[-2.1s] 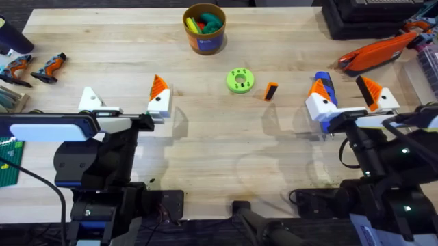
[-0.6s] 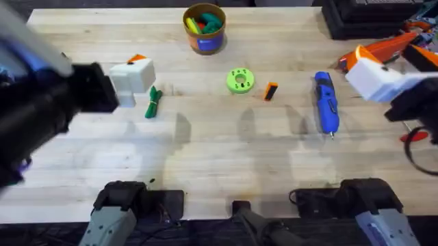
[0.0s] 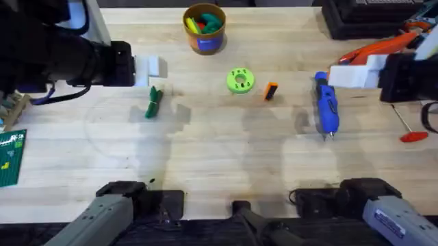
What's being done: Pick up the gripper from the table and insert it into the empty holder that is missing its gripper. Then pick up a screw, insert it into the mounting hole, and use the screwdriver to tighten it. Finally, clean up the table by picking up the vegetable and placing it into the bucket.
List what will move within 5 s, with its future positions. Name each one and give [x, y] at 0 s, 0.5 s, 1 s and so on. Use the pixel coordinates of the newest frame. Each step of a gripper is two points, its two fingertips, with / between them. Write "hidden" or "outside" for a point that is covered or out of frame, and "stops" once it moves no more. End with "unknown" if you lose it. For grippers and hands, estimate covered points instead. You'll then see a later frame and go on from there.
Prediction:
green toy vegetable bundle: [153, 103] [153, 103] [153, 103] [153, 103] [153, 103] [151, 102] [146, 101] stops
left gripper: [83, 69]/[158, 71] [84, 69]/[159, 71] [86, 71]/[157, 77] [95, 80]/[158, 93] [108, 90]/[158, 103] [115, 86]/[151, 98] [117, 74]/[140, 84] [111, 61]/[127, 70] [94, 48]/[112, 54] [74, 38]/[114, 43] [59, 41]/[133, 47]
right gripper: [328, 75]/[391, 73] [324, 78]/[386, 76] [324, 77]/[386, 75] [319, 80]/[381, 78] [315, 82]/[377, 80] stops

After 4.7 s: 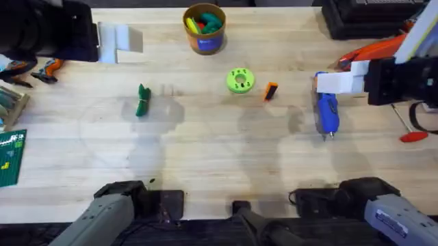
left gripper: [62, 38]/[133, 44] [57, 44]/[134, 49] [54, 48]/[138, 52] [61, 47]/[148, 50] [70, 48]/[157, 52] [85, 55]/[170, 64] [101, 63]/[183, 77] [162, 79]/[222, 130] [175, 96]/[223, 138] [177, 96]/[224, 141] [178, 97]/[224, 143]

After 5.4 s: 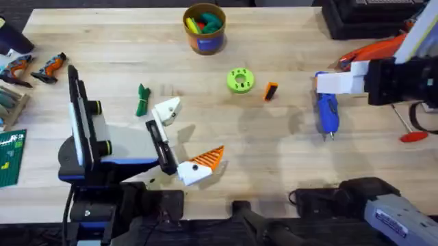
right gripper: [315, 82]/[377, 81] [315, 82]/[377, 81] [315, 82]/[377, 81] [315, 82]/[377, 81] [315, 78]/[375, 79] [316, 69]/[370, 73] [317, 59]/[366, 68] [297, 65]/[343, 75] [272, 74]/[316, 84] [262, 82]/[302, 90] [259, 87]/[295, 94]

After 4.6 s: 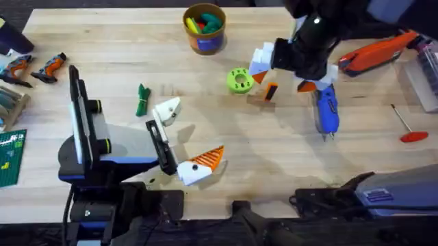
orange gripper finger with black pad: [271, 92] [271, 92] [271, 92] [271, 92] [272, 92] [275, 83] [283, 58] [263, 52] [247, 69] [236, 86] [228, 100]
right gripper: [259, 83]/[298, 91] [259, 87]/[294, 95] [262, 89]/[288, 94] [264, 90]/[282, 94] [270, 91]/[275, 93] [272, 82]/[278, 85] [280, 58]/[285, 63] [261, 52]/[265, 60] [249, 69]/[252, 75] [242, 87]/[243, 92] [233, 99]/[236, 104]

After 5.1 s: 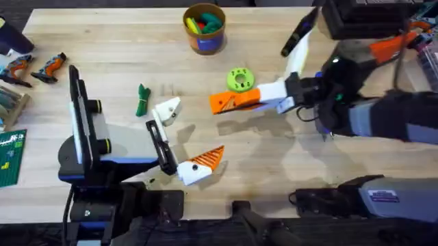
orange gripper finger with black pad: [226, 103] [209, 109] [205, 113] [197, 111] [194, 114] [194, 114] [194, 115] [193, 114] [192, 114] stops
right gripper: [231, 101]/[234, 107] [216, 105]/[220, 111] [212, 107]/[216, 113] [204, 105]/[207, 112] [200, 107]/[204, 115] [201, 108]/[204, 115] [201, 108]/[205, 115] [201, 108]/[205, 114] [200, 107]/[204, 114] stops

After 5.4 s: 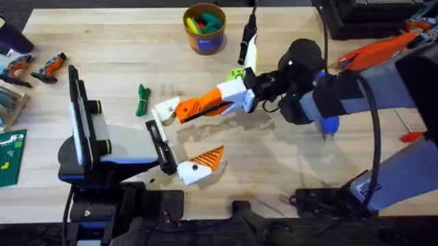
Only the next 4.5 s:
orange gripper finger with black pad: [190, 111] [183, 113] stops
right gripper: [197, 104]/[201, 111] [190, 107]/[194, 114] [187, 104]/[191, 112] [183, 102]/[187, 111] [179, 98]/[186, 114] [188, 86]/[193, 103] [224, 66]/[228, 83] [237, 63]/[254, 72] [242, 67]/[272, 66] [242, 81]/[272, 70]

